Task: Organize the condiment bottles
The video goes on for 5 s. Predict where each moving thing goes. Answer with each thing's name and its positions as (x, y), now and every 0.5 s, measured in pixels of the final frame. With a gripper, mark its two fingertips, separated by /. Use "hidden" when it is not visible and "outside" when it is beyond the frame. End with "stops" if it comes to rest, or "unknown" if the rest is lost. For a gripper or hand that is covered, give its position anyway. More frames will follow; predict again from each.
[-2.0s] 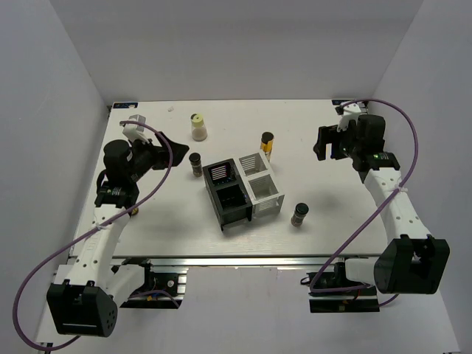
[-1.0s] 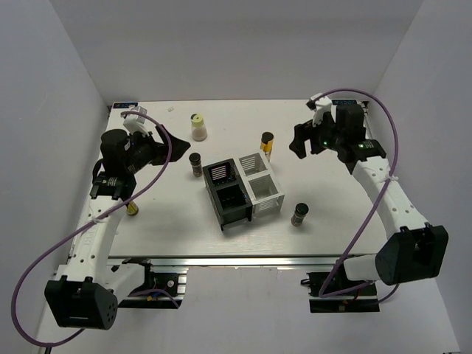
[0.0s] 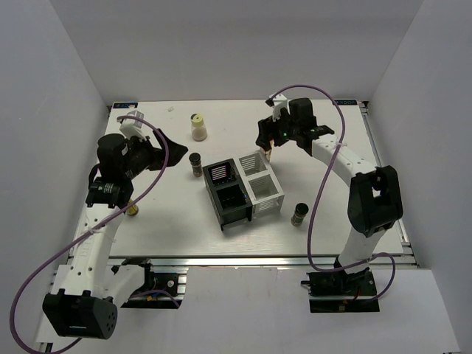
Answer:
black-capped bottle with gold band: (266, 147) (266, 147) (271, 136) (264, 127) (259, 150) (256, 159) stops
robot's left gripper: (167, 151)/(186, 148) (168, 151)/(186, 148) (167, 151)/(186, 148) (163, 155)/(183, 151) (159, 157)/(179, 153) (158, 158)/(179, 154) (159, 156)/(180, 152) (162, 157)/(182, 153) (170, 158)/(187, 154) (181, 160)/(196, 156) (183, 153)/(200, 150)
robot's right gripper: (257, 142)/(272, 133) (261, 139)/(269, 135) (264, 127)/(272, 121) (261, 114)/(269, 106) (254, 136)/(260, 127) (253, 149)/(259, 140) (248, 155)/(254, 147) (247, 155)/(255, 145) (241, 150)/(251, 135) (247, 133)/(250, 128) (250, 147)/(258, 135)

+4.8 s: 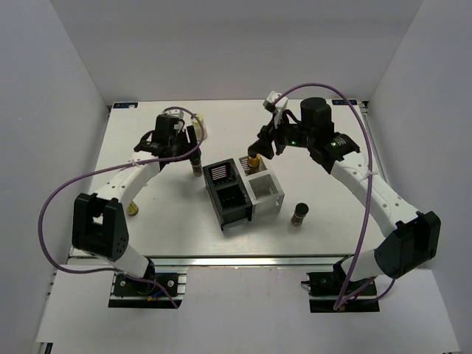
small black-lidded spice jar: (196, 164) (196, 164) (196, 164) (193, 158) (197, 145) (212, 146) (227, 166) (222, 168) (222, 171) (224, 174) (223, 176)
robot's left gripper: (182, 155)/(200, 152) (188, 155)/(205, 153) (187, 158)/(201, 157) (189, 158)/(200, 157) (182, 133)/(194, 132) (205, 137)/(216, 138) (219, 156)/(230, 158) (215, 155)/(226, 158) (217, 160)/(228, 163) (221, 162)/(232, 165) (221, 164)/(237, 170)
robot's right gripper: (249, 147)/(257, 136) (252, 148)/(260, 136) (253, 148)/(261, 136) (254, 149)/(263, 137) (260, 143)/(260, 143) (264, 144)/(264, 144) (266, 145)/(266, 145) stops

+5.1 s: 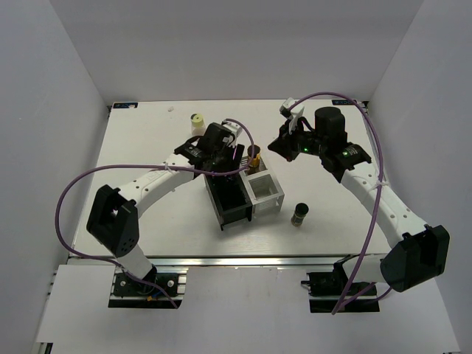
small black-lidded spice jar: (299, 215) (299, 215) (299, 215) (299, 215) (299, 215) (298, 214) (292, 210) (256, 192) (229, 178) (223, 175) (222, 174)
robot's left gripper: (221, 164)/(237, 170) (219, 153)/(236, 158) (211, 150)/(214, 150) (187, 159)/(205, 159) (186, 163)/(205, 162) (186, 163)/(205, 162) (185, 163)/(204, 162) (183, 162)/(202, 161) (173, 165)/(192, 163) stops
robot's right gripper: (269, 146)/(269, 146) (266, 155)/(272, 145) (278, 169)/(280, 164) (291, 213)/(300, 196) (295, 217)/(305, 202) (297, 214)/(302, 205) (297, 212)/(297, 199) (266, 191)/(265, 178) (228, 174)/(229, 163) (224, 171)/(226, 161) (223, 171)/(225, 161)

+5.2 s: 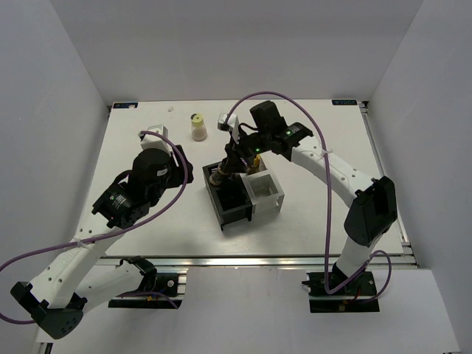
robot's left gripper: (171, 168)/(191, 165) (170, 168)/(190, 165) (169, 168)/(189, 165) (169, 169)/(190, 166) (172, 169)/(189, 166) (152, 187)/(167, 178) (139, 216)/(160, 202) (117, 211)/(136, 195) (113, 204)/(130, 190) (120, 204)/(131, 194) (120, 201)/(131, 192)
robot's right gripper: (223, 171)/(226, 161) (225, 171)/(228, 161) (218, 176)/(220, 166) (217, 180)/(219, 168) (213, 179)/(215, 165) (225, 163)/(229, 149) (236, 162)/(242, 149) (243, 158)/(249, 145) (248, 155)/(254, 141) stops

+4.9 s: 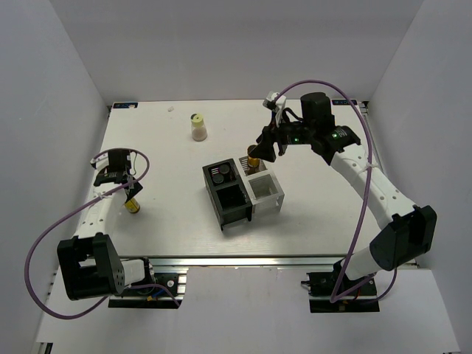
yellow-labelled bottle with tan cap: (131, 203) (134, 201) (171, 187) (218, 185) (227, 187) (228, 195) stops
robot's left gripper: (120, 202)/(132, 192) (125, 199)/(134, 192) (158, 163)/(168, 159) (220, 172)/(230, 174) (222, 179)/(233, 182) (223, 188)/(233, 192) (221, 190)/(238, 197) (226, 169)/(233, 171) (180, 172)/(198, 168) (168, 188)/(185, 180) (170, 168)/(173, 167)
robot's right gripper: (249, 153)/(256, 141) (251, 152)/(257, 141) (258, 143)/(258, 143) (272, 131)/(272, 131) (276, 131)/(276, 131) (276, 134)/(276, 134) (275, 135)/(276, 135) (263, 132)/(269, 125) (212, 123)/(226, 111) (197, 129)/(213, 119) (223, 90)/(224, 90)

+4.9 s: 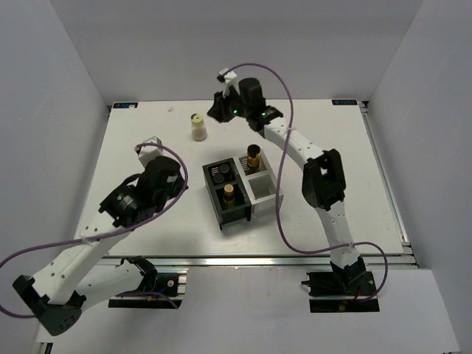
pale shaker with yellow lid: (198, 128) (198, 128) (198, 128) (198, 128) (198, 127) (201, 101) (246, 140) (265, 174) (262, 181) (262, 188) (262, 193)
robot's left gripper: (179, 179)/(181, 178) (171, 150)/(190, 143) (183, 140)/(202, 137) (189, 124)/(207, 122) (190, 121)/(202, 120) (191, 90)/(205, 90) (241, 124)/(255, 131) (263, 158)/(275, 166) (260, 167)/(272, 175) (263, 171)/(274, 179) (259, 171)/(277, 184)
robot's right gripper: (209, 112)/(212, 110) (253, 88)/(263, 78) (262, 106)/(272, 98) (262, 109)/(271, 101) (263, 109)/(272, 102) (269, 114)/(269, 114) (287, 111)/(287, 111) (305, 114)/(305, 114) (304, 119)/(304, 119) (304, 123)/(304, 123) (302, 124)/(304, 123)

